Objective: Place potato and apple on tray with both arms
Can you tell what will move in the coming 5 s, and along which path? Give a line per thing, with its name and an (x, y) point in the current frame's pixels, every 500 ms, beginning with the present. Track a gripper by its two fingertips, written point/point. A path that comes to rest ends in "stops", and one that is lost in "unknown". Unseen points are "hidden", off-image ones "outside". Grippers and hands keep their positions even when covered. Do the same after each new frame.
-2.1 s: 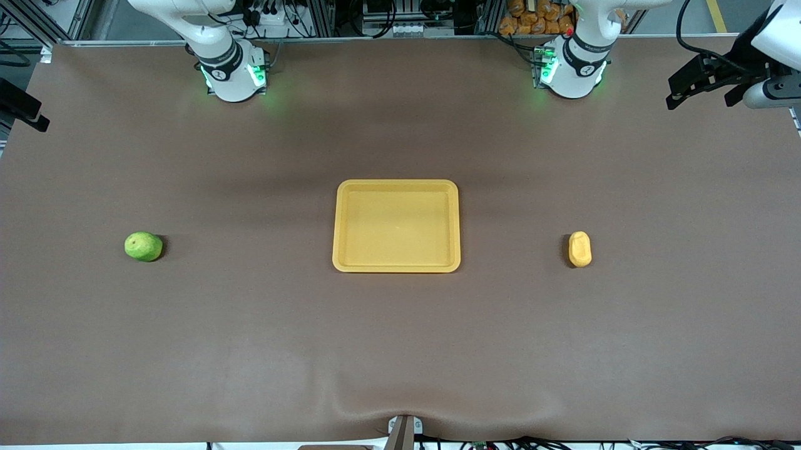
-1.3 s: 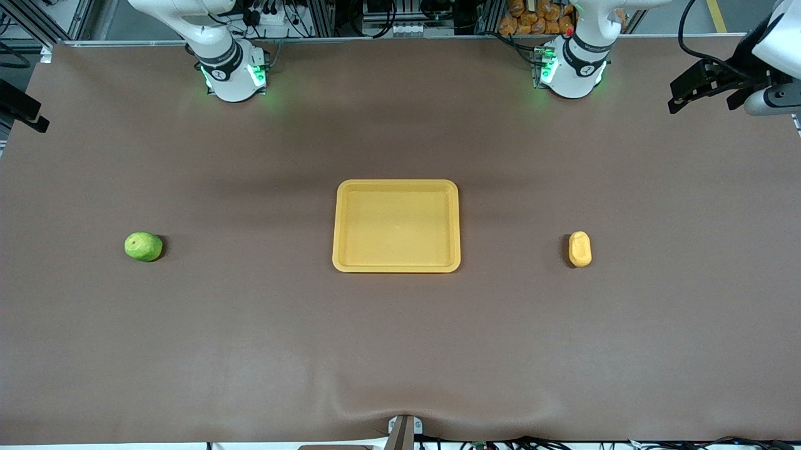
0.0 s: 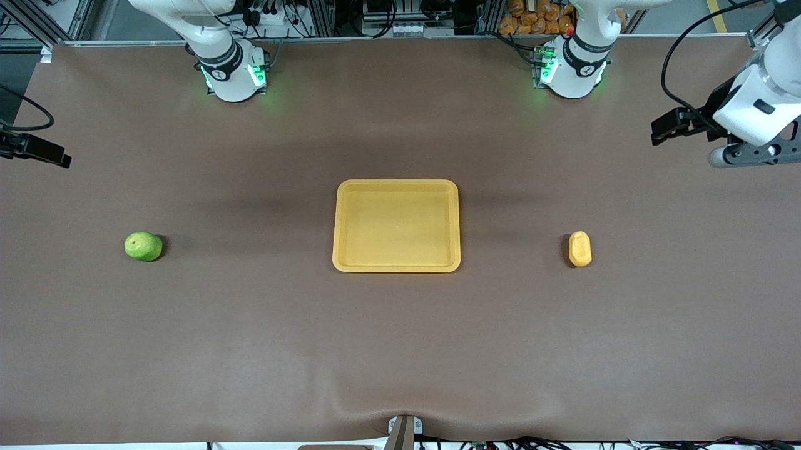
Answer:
robot's left gripper: (659, 144)/(711, 140) (650, 164)/(700, 160) (640, 181)/(687, 177) (636, 195)/(682, 192) (630, 221)/(674, 218) (614, 236)/(656, 233) (595, 247)/(632, 244) (577, 254)/(612, 252) (571, 253)/(604, 252) (568, 253)/(596, 252) (565, 255)/(583, 254)
robot's right gripper: (16, 154)/(67, 162) (28, 170)/(77, 178) (41, 187)/(87, 196) (53, 211)/(95, 220) (70, 223)/(108, 233) (88, 230)/(122, 240) (104, 239)/(134, 246) (113, 240)/(143, 248) (121, 242)/(150, 249) (124, 242)/(151, 248) (131, 244)/(155, 249)

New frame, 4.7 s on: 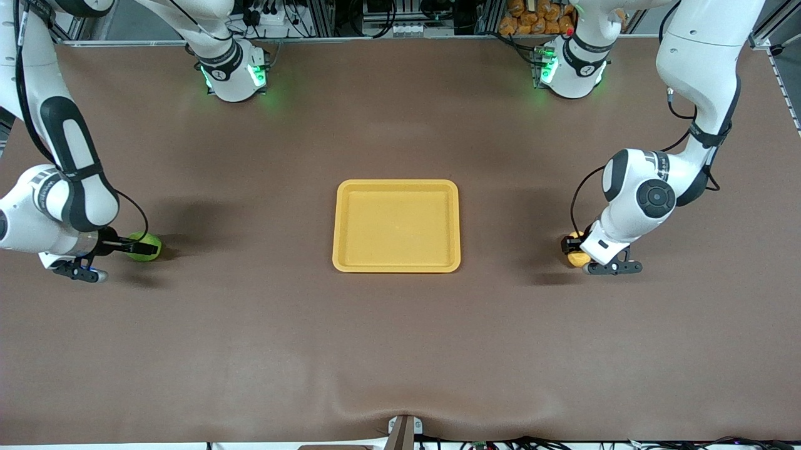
green apple: (144, 246) (142, 246) (122, 241) (139, 237) (158, 233) (179, 229) (214, 225) (250, 227) (287, 224) (319, 224) (340, 225)
yellow potato: (578, 249) (572, 252) (565, 249) hidden hidden hidden hidden hidden hidden (437, 245) (437, 245)
robot's left gripper: (569, 254)/(591, 253) (562, 257)/(580, 256) (556, 253)/(576, 254) (530, 251)/(550, 251) (479, 246)/(499, 244) (442, 239)/(461, 236) (430, 244)/(448, 241) (431, 248)/(449, 246) (430, 257)/(463, 252) (481, 255)/(520, 248) (551, 237)/(596, 227)
robot's right gripper: (127, 243)/(154, 249) (131, 245)/(155, 249) (114, 240)/(139, 243) (109, 235)/(136, 238) (136, 229)/(164, 237) (171, 224)/(198, 235) (202, 219)/(229, 233) (243, 220)/(268, 237) (277, 216)/(301, 234) (307, 215)/(329, 235) (333, 216)/(353, 236)

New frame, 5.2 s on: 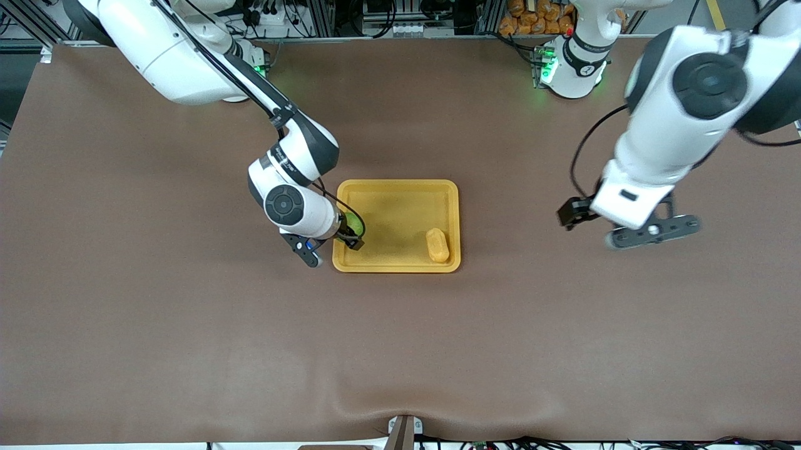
robot's left gripper: (577, 228)/(624, 218) (644, 202)/(698, 195) (677, 173)/(735, 168) (692, 159)/(751, 155) (700, 137)/(757, 131) (685, 132)/(742, 126) (680, 132)/(737, 126) (669, 131)/(726, 126) (666, 130)/(723, 126) (673, 131)/(729, 126) (668, 137)/(724, 132)
robot's right gripper: (338, 218)/(357, 239) (346, 216)/(365, 236) (351, 217)/(369, 237) (349, 216)/(369, 239) (336, 213)/(358, 238) (305, 215)/(327, 243) (260, 206)/(289, 233) (203, 206)/(243, 226) (127, 205)/(176, 216) (53, 183)/(107, 190) (17, 164)/(73, 168)

